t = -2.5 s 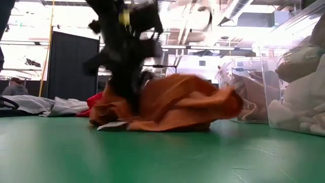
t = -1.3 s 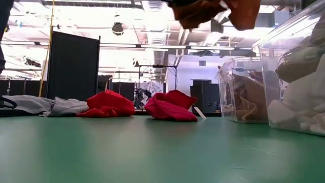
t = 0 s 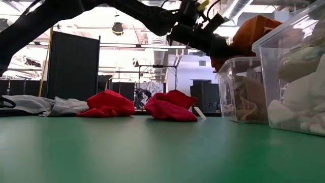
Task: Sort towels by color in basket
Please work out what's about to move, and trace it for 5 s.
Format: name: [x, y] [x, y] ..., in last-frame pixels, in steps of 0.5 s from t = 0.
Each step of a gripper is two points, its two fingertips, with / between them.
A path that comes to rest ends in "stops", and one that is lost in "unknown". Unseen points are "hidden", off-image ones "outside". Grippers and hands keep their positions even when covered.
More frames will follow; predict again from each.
orange towel: [254, 43] [249, 58] [249, 60] [249, 60] [250, 62] [252, 65] [253, 71] [254, 76] [255, 79] stops
robot's left gripper: [241, 53]/[242, 54] [239, 55]/[242, 56] [241, 45]/[244, 45] [223, 29]/[223, 27] [176, 42]/[169, 36] [144, 78]/[129, 70] [116, 110]/[93, 104] [103, 116]/[75, 112] [107, 116]/[80, 114] [126, 90]/[107, 93] [128, 42]/[116, 43]
robot's right gripper: outside outside outside [255, 18]/[258, 19] [256, 53]/[260, 51] [245, 75]/[247, 74] [240, 95]/[242, 94] [240, 111]/[241, 111] [255, 88]/[257, 89] [249, 62]/[250, 64] [233, 25]/[232, 30]

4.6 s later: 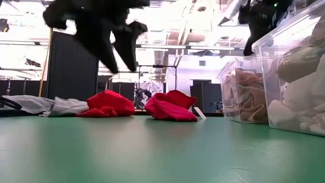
crimson towel: [171, 107] [171, 107] [171, 107] [171, 107] [171, 108] [172, 110] [173, 112] [176, 97] [192, 74] [232, 51] [256, 46]
robot's left gripper: [131, 75]/[114, 77] [124, 39]/[113, 41] [105, 37]/[98, 38] [98, 51]/[92, 50] [94, 69]/[87, 71] [91, 79]/[85, 78] [90, 80]/[85, 77] [97, 66]/[92, 61] [93, 74]/[88, 71] stops
robot's right gripper: [246, 56]/[247, 59] [231, 16]/[229, 24] [208, 7]/[203, 23] [176, 36]/[179, 46] [163, 75]/[169, 78] [160, 108]/[169, 107] [167, 130]/[174, 128] [168, 120]/[169, 120] [177, 56]/[178, 56] [225, 44]/[226, 44] [255, 54]/[256, 54]

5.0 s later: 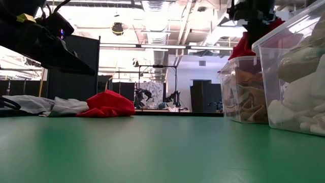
orange towel: [255, 79] [255, 81] [255, 85] [255, 85] [255, 83] stops
crimson towel: [256, 46] [254, 70] [255, 77] [255, 77] [255, 73] [255, 70] [255, 70] [255, 72] [255, 74] [255, 71] [255, 69]
robot's right gripper: [255, 54]/[256, 54] [254, 80]/[255, 80] [258, 107]/[259, 106] [257, 106]/[260, 105] [245, 81]/[252, 81] [245, 65]/[251, 65] [254, 61]/[256, 61] [262, 77]/[262, 77] [266, 95]/[266, 95] [253, 66]/[254, 66] [244, 53]/[244, 53]

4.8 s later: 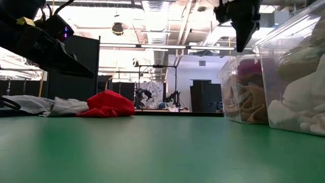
bright red towel: [108, 105] [108, 105] [108, 105] [109, 105] [114, 105] [124, 106] [135, 102] [143, 86] [150, 99] [152, 107] [152, 111]
gray towel: [50, 106] [50, 106] [50, 106] [50, 106] [53, 107] [62, 108] [70, 109] [75, 107] [77, 112] stops
robot's left gripper: [93, 75]/[88, 72] [94, 74]/[89, 71] [99, 66]/[100, 71] [103, 88]/[102, 97] [107, 114]/[106, 122] [113, 122]/[113, 122] [135, 101]/[135, 101] [133, 39]/[132, 39] [136, 82]/[136, 82] [135, 110]/[135, 110] [136, 110]/[136, 110]
robot's right gripper: [242, 54]/[242, 54] [241, 52]/[241, 52] [206, 32]/[206, 34] [195, 33]/[196, 39] [191, 34]/[191, 40] [192, 32]/[192, 39] [197, 33]/[197, 40] [201, 21]/[199, 32] [188, 59]/[183, 62] [161, 72]/[161, 74] [157, 120]/[162, 113]

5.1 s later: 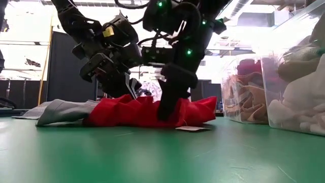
crimson towel: [255, 69] [255, 69] [255, 69] [255, 69] [255, 69] [255, 72] [256, 74] [256, 77] stops
bright red towel: [151, 111] [154, 111] [159, 107] [172, 85] [206, 25] [228, 48] [245, 65] [245, 67] [245, 67] [243, 64] [244, 67]
robot's left gripper: [136, 111]/[136, 111] [137, 110]/[135, 109] [114, 101]/[106, 100] [90, 126]/[84, 129] [82, 128]/[76, 131] [85, 120]/[80, 123] [97, 90]/[93, 90] [98, 82]/[93, 81] [98, 81]/[93, 80] [100, 80]/[95, 79] [102, 79]/[97, 77]
robot's right gripper: [154, 121]/[160, 115] [155, 131]/[160, 128] [165, 133]/[165, 133] [173, 93]/[174, 93] [199, 32]/[200, 33] [248, 48]/[249, 48] [260, 89]/[261, 89] [259, 95]/[261, 94] [256, 77]/[264, 77] [254, 63]/[263, 65] [249, 73]/[254, 73]

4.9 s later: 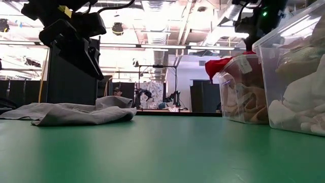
bright red towel: [243, 66] [249, 70] [252, 74] [251, 73] [250, 71] stops
gray towel: [75, 113] [75, 113] [75, 113] [75, 113] [75, 113] [75, 113] [75, 113] [77, 113] [84, 113] [102, 110] [118, 96]
robot's left gripper: [101, 79]/[97, 78] [100, 80]/[95, 78] [100, 80]/[95, 78] [99, 81]/[94, 79] [99, 81]/[94, 79] [94, 84]/[89, 83] [86, 90]/[78, 90] [83, 107]/[78, 110] [83, 125]/[79, 130] [92, 127]/[92, 127] [136, 63]/[136, 63]
robot's right gripper: [248, 68]/[255, 68] [261, 93]/[265, 92] [265, 103]/[269, 102] [262, 96]/[266, 95] [255, 74]/[263, 73] [242, 51]/[249, 53] [220, 28]/[225, 34] outside/[204, 11] [181, 4]/[184, 16] [176, 46]/[178, 51] [163, 49]/[164, 53]

